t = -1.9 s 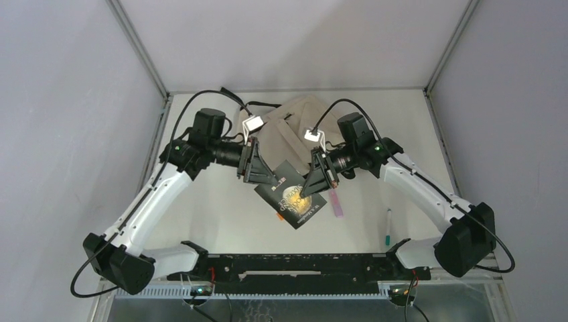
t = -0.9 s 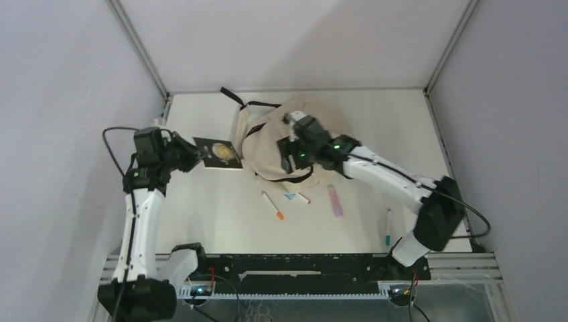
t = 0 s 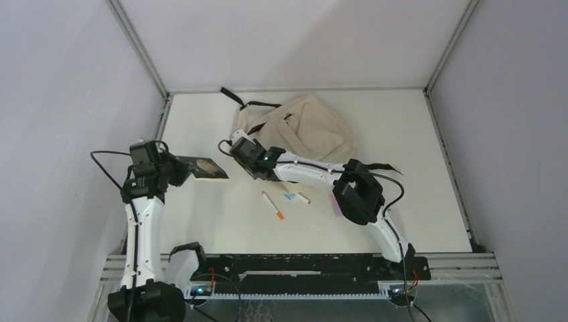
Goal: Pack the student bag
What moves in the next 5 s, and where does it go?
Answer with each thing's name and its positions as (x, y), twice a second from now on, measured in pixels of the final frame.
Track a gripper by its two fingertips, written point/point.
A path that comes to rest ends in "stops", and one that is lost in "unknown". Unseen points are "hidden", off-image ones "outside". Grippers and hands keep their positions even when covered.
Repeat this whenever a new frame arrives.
black book with gold emblem: (202, 168) (212, 165) (245, 149) (268, 143) (275, 140) (276, 146) hidden hidden hidden hidden hidden
robot's left gripper: (193, 167)/(193, 167) (202, 163)/(202, 163) (234, 144)/(234, 144) (261, 143)/(261, 143) (279, 136)/(281, 133) (281, 152)/(291, 137) (273, 160)/(288, 145) (242, 179)/(255, 164) (230, 175)/(243, 160) (253, 179)/(274, 177) (258, 178)/(279, 177)
robot's right gripper: (258, 166)/(266, 158) (266, 149)/(266, 149) (279, 123)/(279, 123) (276, 123)/(276, 123) (275, 123)/(275, 123) (277, 122)/(277, 122) (278, 122)/(278, 122) (270, 128)/(271, 128) (282, 158)/(295, 155) (355, 185)/(367, 189) (384, 208)/(392, 218)

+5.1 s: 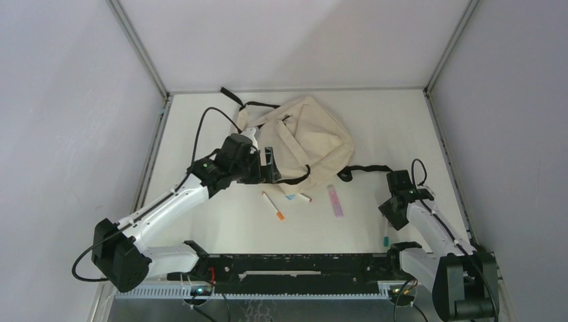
white marker with teal cap: (386, 228) (374, 221) (351, 209) (315, 188) (290, 176) (269, 168) (254, 165) (253, 166) (254, 165) (262, 157) (274, 141)
robot's left gripper: (258, 176)/(279, 176) (258, 176)/(279, 176) (261, 170)/(283, 170) (286, 177)/(302, 178) (293, 174)/(301, 173) (276, 163)/(277, 163) (260, 162)/(261, 161) (260, 164)/(261, 164) (261, 164)/(262, 164) (265, 163)/(266, 163) (280, 140)/(280, 140)
robot's right gripper: (386, 215)/(394, 224) (384, 214)/(384, 214) (363, 197)/(363, 197) (309, 165)/(309, 165) (291, 156)/(291, 156) (296, 143)/(300, 144) (294, 135)/(296, 135) (282, 143)/(291, 142) (287, 140)/(297, 138) (296, 137)/(296, 137) (298, 126)/(298, 126)

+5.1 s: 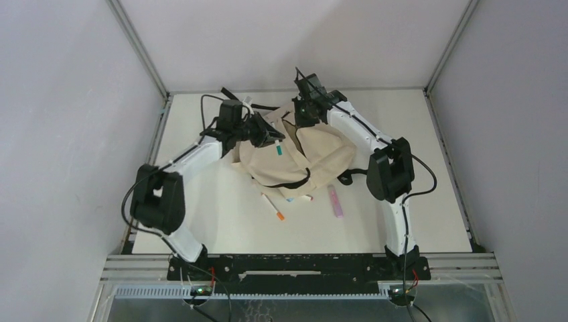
white marker with teal cap: (276, 139) (290, 135) hidden hidden hidden hidden hidden hidden hidden hidden hidden
robot's left gripper: (283, 138)/(284, 137) (296, 132)/(297, 131) (299, 140)/(306, 131) (294, 140)/(299, 136) (283, 144)/(287, 141) (284, 145)/(288, 142) (295, 133)/(300, 129) (284, 136)/(291, 132) (261, 187)/(271, 183) (262, 211)/(272, 207) (270, 206)/(270, 206)

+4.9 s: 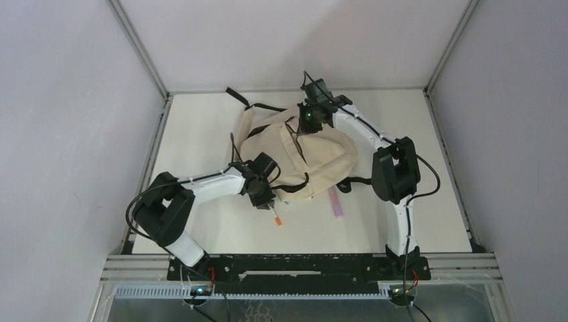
white marker with orange cap: (272, 211) (269, 195) (279, 160) (282, 161) (281, 162) (281, 153) (287, 143) (296, 148) stops
robot's left gripper: (269, 207)/(271, 206) (260, 195)/(260, 195) (275, 147)/(275, 147) (277, 153)/(285, 149) (278, 164)/(285, 162) (279, 159)/(279, 159) (291, 141)/(291, 141) (294, 147)/(302, 142) (285, 156)/(294, 153) (294, 201)/(302, 202) (284, 197)/(289, 198)

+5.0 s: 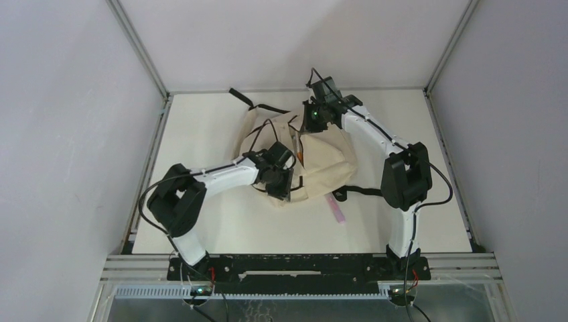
beige backpack: (297, 156) (299, 155) (299, 155) (299, 154) (306, 146) (310, 141) (305, 146) (303, 149) stops
white marker with orange cap: (299, 149) (300, 147) (300, 147) (300, 147) (304, 137) (308, 130) hidden hidden hidden hidden hidden
robot's left gripper: (284, 198)/(289, 198) (284, 167)/(290, 167) (254, 190)/(274, 186) (272, 189)/(274, 188) (273, 162)/(273, 162) (271, 160)/(275, 158) (261, 173)/(278, 171) (262, 202)/(276, 199) (269, 199)/(283, 195) (273, 198)/(283, 195) (267, 203)/(276, 200)
robot's right gripper: (302, 132)/(302, 132) (305, 129)/(305, 129) (305, 130)/(305, 130) (303, 130)/(303, 130) (310, 119)/(310, 119) (312, 120)/(312, 120) (310, 130)/(310, 130) stops

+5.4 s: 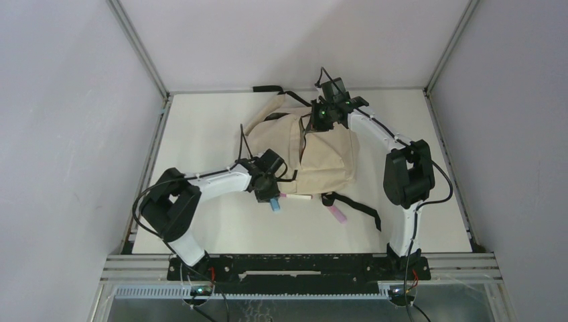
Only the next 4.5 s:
light blue highlighter: (273, 201) (269, 202) (268, 203) (268, 203) (268, 189) (274, 165) (291, 145) (302, 148) hidden hidden
robot's left gripper: (269, 200)/(276, 198) (264, 198)/(268, 197) (253, 190)/(270, 186) (258, 203)/(273, 201) (263, 204)/(268, 203) (270, 157)/(276, 156) (291, 145)/(296, 144) (295, 145)/(307, 142) (287, 161)/(296, 161) (289, 194)/(297, 196)

